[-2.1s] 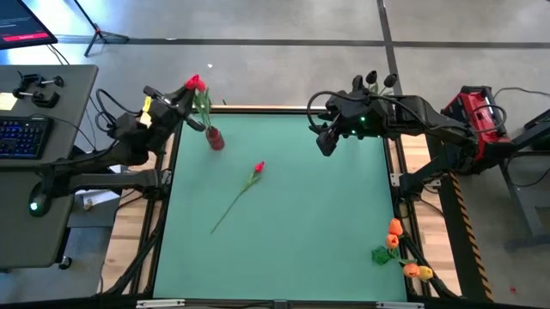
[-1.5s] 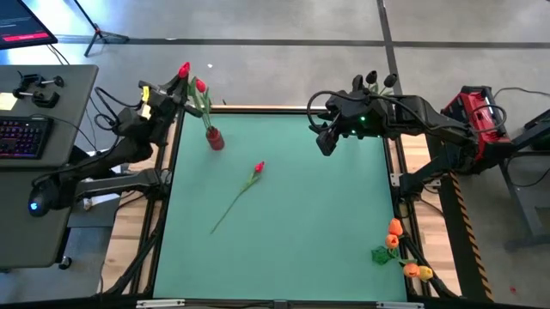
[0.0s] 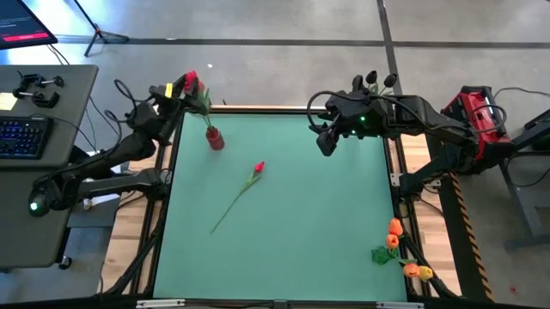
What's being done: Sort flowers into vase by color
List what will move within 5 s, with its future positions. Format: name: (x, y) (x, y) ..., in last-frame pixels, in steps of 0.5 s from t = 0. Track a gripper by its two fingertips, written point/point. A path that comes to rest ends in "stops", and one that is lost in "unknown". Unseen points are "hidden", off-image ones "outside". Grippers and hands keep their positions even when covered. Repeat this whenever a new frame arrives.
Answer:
red tulip: (241, 193) (241, 193) (241, 193) (241, 193) (241, 193) (241, 193) (241, 193) (241, 193) (240, 185) (239, 171) (236, 156)
robot's left gripper: (188, 75)/(197, 78) (189, 84)/(198, 90) (218, 127)/(223, 137) (237, 159)/(241, 167) (250, 175)/(254, 182) (252, 174)/(257, 179) (252, 165)/(257, 171) (252, 169)/(257, 176) (258, 171)/(261, 175) (259, 170)/(260, 171) (251, 125)/(251, 126)
robot's right gripper: (311, 126)/(318, 117) (311, 125)/(319, 115) (311, 125)/(318, 115) (310, 126)/(318, 118) (309, 136)/(316, 127) stops

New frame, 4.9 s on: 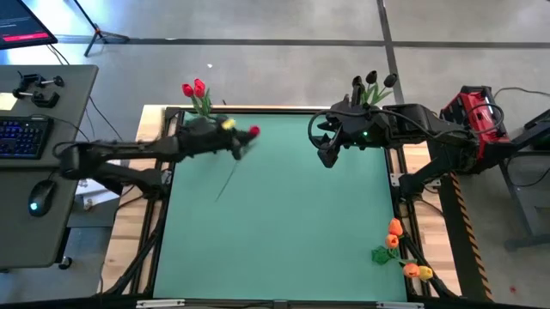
red tulip: (238, 160) (226, 140) (215, 119) (203, 98) (206, 100) (209, 102) (210, 106) (209, 109) (208, 110) stops
robot's left gripper: (257, 137)/(258, 137) (211, 90)/(213, 92) (196, 76)/(198, 78) (198, 70)/(200, 71) (205, 71)/(207, 72) (210, 75)/(211, 76) (211, 80)/(212, 80) (208, 82)/(209, 83) (202, 91)/(208, 95) (197, 94)/(203, 99) (195, 95)/(203, 101)

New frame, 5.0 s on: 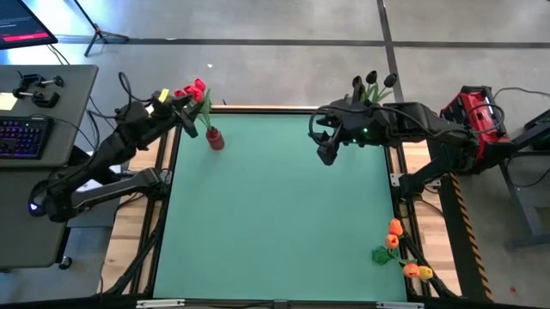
robot's left gripper: (195, 95)/(203, 101) (188, 98)/(198, 105) (181, 90)/(190, 97) (198, 114)/(199, 117) (209, 124)/(209, 124) (220, 137)/(220, 137) (229, 147)/(229, 147) (220, 145)/(220, 145) (222, 157)/(222, 157) (218, 160)/(218, 160) (214, 161)/(214, 161)
robot's right gripper: (310, 134)/(317, 123) (307, 127)/(315, 117) (282, 127)/(287, 116) (291, 114)/(292, 113) (321, 105)/(321, 105) (331, 130)/(331, 130) (329, 144)/(329, 144) (354, 149)/(354, 149) (349, 159)/(349, 159) (357, 159)/(357, 159) (354, 164)/(354, 164)

